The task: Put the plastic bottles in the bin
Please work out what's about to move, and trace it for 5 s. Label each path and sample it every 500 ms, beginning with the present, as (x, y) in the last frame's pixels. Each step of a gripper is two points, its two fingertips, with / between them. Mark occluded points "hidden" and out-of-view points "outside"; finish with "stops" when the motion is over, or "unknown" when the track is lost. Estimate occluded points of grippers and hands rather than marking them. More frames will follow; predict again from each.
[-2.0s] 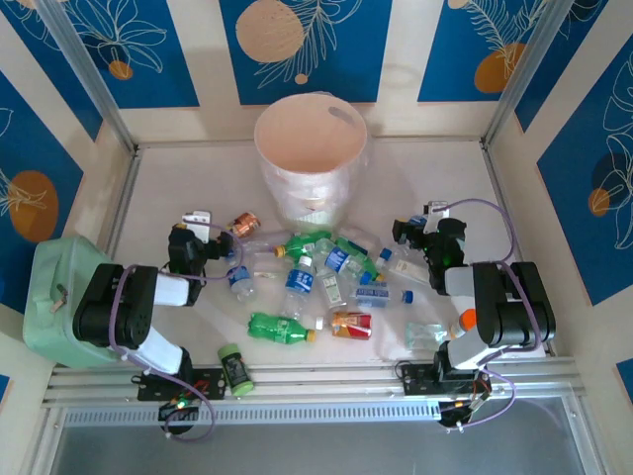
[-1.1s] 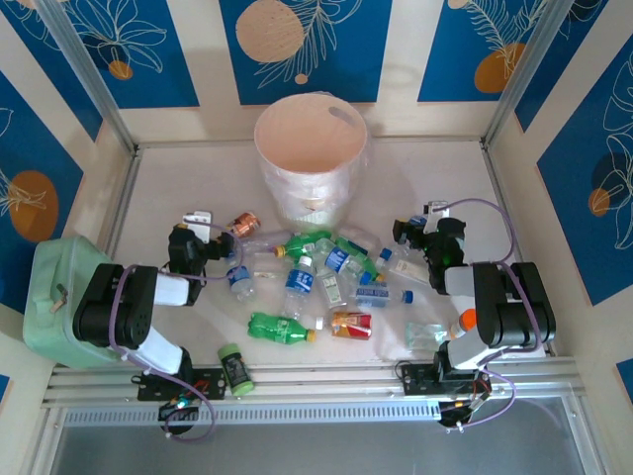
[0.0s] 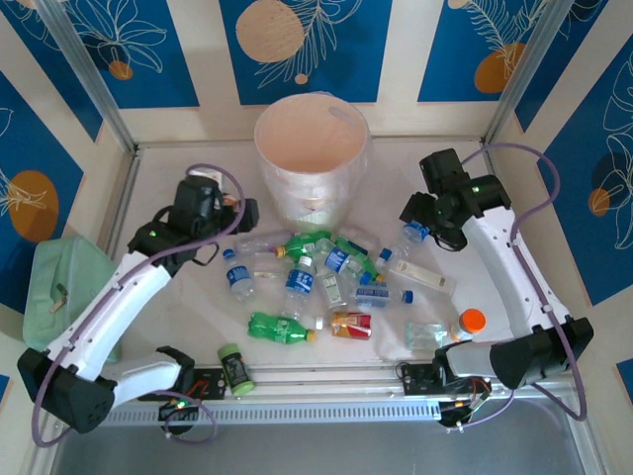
brown coffee bottle: (221, 215) (202, 213) (191, 212) (185, 210) (185, 210) (184, 210) (209, 136) (288, 136) (313, 157) (315, 163) (315, 163)
robot's left gripper: (210, 209)/(249, 207) (190, 211)/(223, 204) (186, 214)/(216, 208) (177, 220)/(203, 213) (186, 229)/(201, 225) (186, 234)/(196, 230) (203, 179)/(215, 177) (272, 159)/(282, 166) (300, 186)/(307, 195) stops
robot's right gripper: (415, 219)/(448, 236) (397, 217)/(429, 232) (386, 222)/(418, 237) (381, 224)/(412, 239) (382, 224)/(410, 238) (381, 214)/(408, 228) (356, 179)/(382, 193) (326, 146)/(351, 159) (317, 133)/(344, 148) (316, 137)/(339, 149) (318, 139)/(334, 147)

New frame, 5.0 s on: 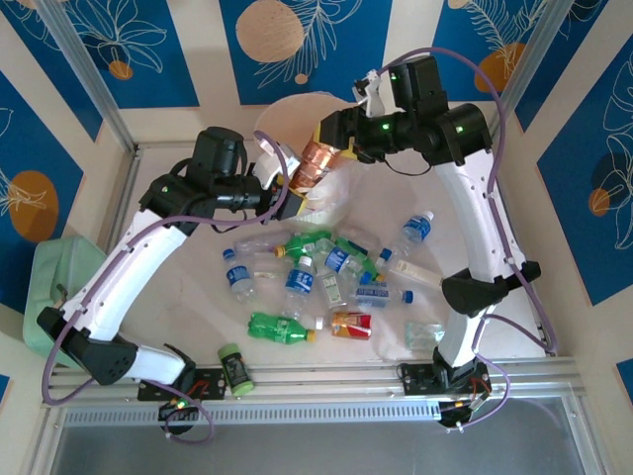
clear bottle with white label: (417, 274) (417, 274) (417, 274) (417, 274) (417, 274) (417, 274) (417, 274) (417, 274) (417, 272) (423, 262) (421, 243)
robot's left gripper: (298, 191)/(306, 200) (257, 161)/(290, 179) (234, 180)/(261, 170) (242, 178)/(265, 166) (252, 174)/(272, 163) (258, 177)/(277, 167) (260, 183)/(279, 173) (264, 188)/(282, 179) (265, 192)/(282, 184) (265, 194)/(282, 186) (264, 187)/(283, 180)
robot's right gripper: (318, 139)/(334, 147) (328, 114)/(342, 125) (320, 106)/(335, 118) (318, 99)/(341, 118) (398, 189)/(428, 207) (414, 260)/(441, 283) (429, 271)/(440, 302) (438, 266)/(444, 299) (435, 271)/(440, 298) (440, 272)/(444, 294) (455, 234)/(461, 253)

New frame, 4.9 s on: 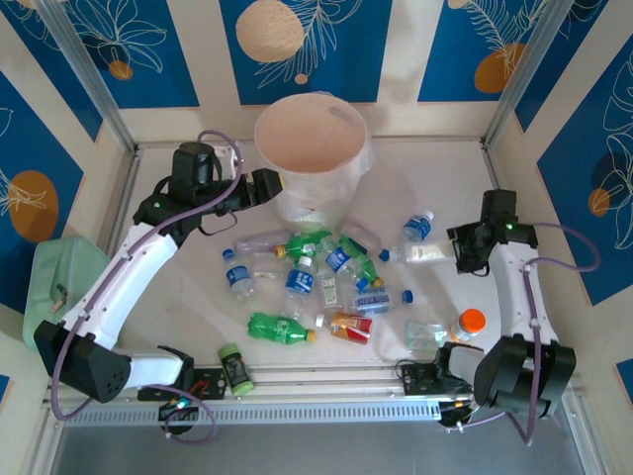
brown coffee bottle: hidden hidden hidden hidden hidden hidden hidden hidden hidden (287, 163) (314, 168)
clear bottle with white label: (427, 252) (382, 186) (350, 179) (353, 178) (350, 168) (337, 168) (333, 157) (310, 134) (299, 124) hidden hidden
robot's left gripper: (263, 191)/(282, 183) (307, 177)/(328, 180) (339, 194)/(354, 204) (340, 184)/(348, 184) (341, 173)/(338, 166) (348, 175)/(343, 169) (345, 167)/(342, 162) (303, 85)/(317, 81) (294, 136)/(312, 136) (294, 134)/(323, 137) (267, 129)/(302, 132)
robot's right gripper: (453, 243)/(459, 262) (408, 165)/(423, 177) (357, 156)/(373, 162) (360, 156)/(372, 163) (368, 142)/(375, 148) (346, 145)/(354, 150) (353, 133)/(367, 144) (409, 135)/(428, 160) (417, 166)/(435, 192) (419, 179)/(438, 205) (412, 198)/(437, 220)

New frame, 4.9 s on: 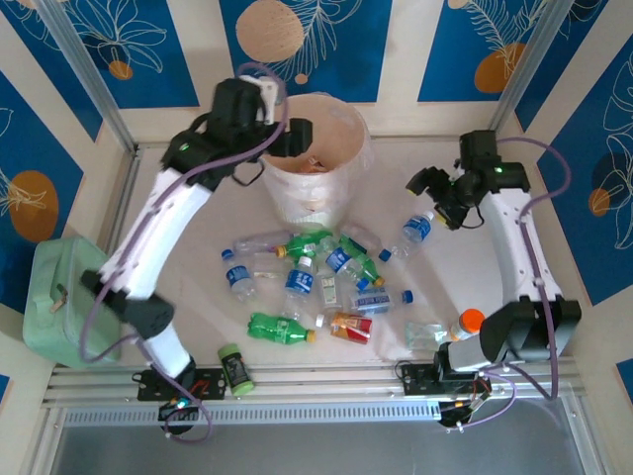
blue-label bottle with white cap: (413, 234) (412, 235) (411, 236) (411, 236) (394, 202) (354, 165) (314, 172) (305, 175) (298, 155) (294, 138) (298, 131)
robot's left gripper: (272, 127)/(307, 130) (255, 208)/(283, 208) (271, 210)/(295, 209) (275, 204)/(298, 202) (276, 179)/(299, 176) (288, 154)/(308, 148) (298, 146)/(310, 135) (303, 138)/(307, 134) (280, 130)/(280, 123) (269, 110)/(267, 103) (268, 112)/(265, 104)
robot's right gripper: (414, 193)/(438, 216) (398, 223)/(425, 242) (395, 234)/(420, 250) (397, 244)/(416, 255) (397, 207)/(415, 217) (337, 185)/(354, 184) (298, 207)/(312, 202) (296, 208)/(312, 202) (316, 166)/(343, 174) (309, 150)/(325, 164) (309, 148)/(319, 157)

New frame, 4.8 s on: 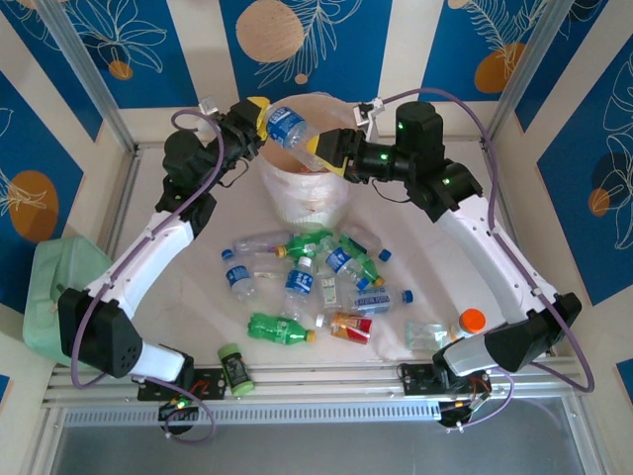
blue-label bottle with white cap: (294, 135) (306, 125) (316, 120) (310, 164) hidden hidden hidden hidden hidden hidden hidden
blue-label bottle with blue cap: (238, 277) (238, 277) (238, 277) (238, 277) (238, 277) (238, 277) (238, 277) (238, 277) (238, 278) (235, 276) (235, 250)
robot's left gripper: (268, 110)/(265, 102) (265, 133)/(260, 103) (213, 158)/(233, 138) (218, 212)/(239, 198) (220, 240)/(239, 226) (212, 270)/(233, 255) (217, 274)/(238, 259) (221, 275)/(241, 260) (222, 277)/(240, 264) (224, 278)/(238, 267) (221, 227)/(234, 215)
robot's right gripper: (310, 147)/(320, 157) (313, 137)/(324, 147) (325, 124)/(343, 137) (332, 116)/(356, 131) (364, 188)/(390, 198) (367, 222)/(394, 234) (359, 224)/(386, 236) (354, 226)/(381, 237) (352, 227)/(379, 238) (351, 228)/(378, 238) (331, 223)/(357, 229)

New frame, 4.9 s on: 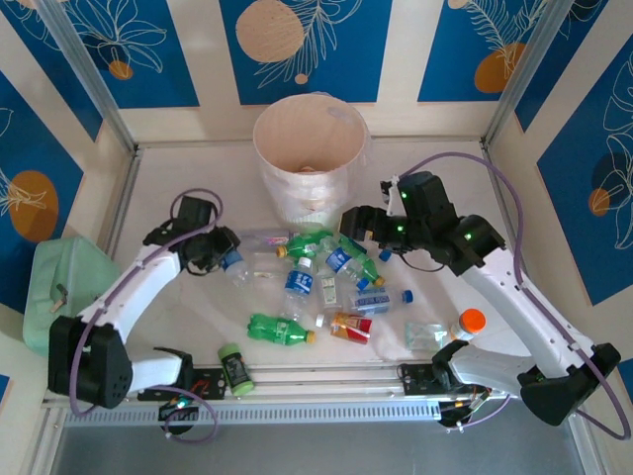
blue-label bottle with blue cap: (231, 261) (252, 203) (272, 144) (276, 143) (274, 142) (276, 142) (288, 135) (307, 124) (325, 112) (316, 152) (310, 171)
robot's left gripper: (220, 257)/(234, 245) (241, 181)/(247, 167) (263, 133)/(260, 121) (270, 130)/(264, 121) (269, 131)/(262, 123) (274, 131)/(266, 123) (280, 136)/(270, 121) (247, 137)/(256, 118) (235, 193)/(255, 178) (227, 213)/(247, 197) (226, 227)/(244, 210)
robot's right gripper: (343, 226)/(370, 234) (308, 206)/(330, 213) (288, 169)/(306, 185) (284, 156)/(297, 172) (288, 148)/(299, 164) (283, 144)/(291, 159) (285, 144)/(293, 157) (327, 118)/(336, 131) (329, 113)/(342, 125) (324, 109)/(344, 126) (345, 135)/(369, 148)

